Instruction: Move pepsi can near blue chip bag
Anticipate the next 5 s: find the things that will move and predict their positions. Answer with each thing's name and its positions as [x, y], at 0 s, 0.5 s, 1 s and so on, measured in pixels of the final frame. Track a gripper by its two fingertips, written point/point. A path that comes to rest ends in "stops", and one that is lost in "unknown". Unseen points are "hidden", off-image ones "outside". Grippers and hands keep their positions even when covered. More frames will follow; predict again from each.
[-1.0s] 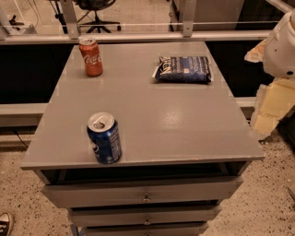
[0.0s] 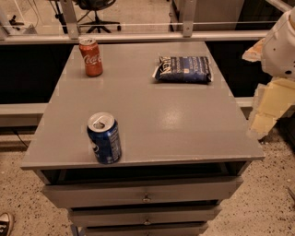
blue pepsi can: [105, 138] [105, 138] [105, 138] [105, 138] [105, 138] [105, 138] [105, 138] [105, 138] [105, 138] [113, 133] [121, 128]
robot gripper: [254, 136]/[243, 57] [216, 147]/[211, 74] [182, 156]/[180, 85] [160, 161]/[160, 91] [159, 161]/[159, 91] [132, 168]/[135, 95] [107, 173]/[113, 97] [97, 177]/[105, 104] [90, 174]/[100, 112] [99, 160]/[107, 110] [108, 147]/[114, 108]

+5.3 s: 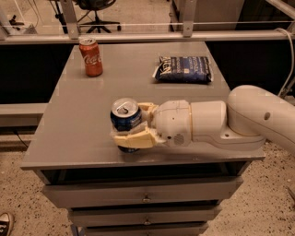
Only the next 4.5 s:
blue pepsi can: [127, 125] [144, 115] [171, 97] [186, 85] [200, 78] [213, 76] [223, 76] stops
robot gripper: [113, 137]/[119, 106] [131, 128]/[136, 97] [158, 108]/[164, 79] [173, 94]/[181, 70] [186, 86]/[196, 64] [199, 81]/[210, 62] [208, 80]/[220, 62] [208, 80]/[220, 63] [205, 82]/[222, 62] [204, 90]/[227, 58]

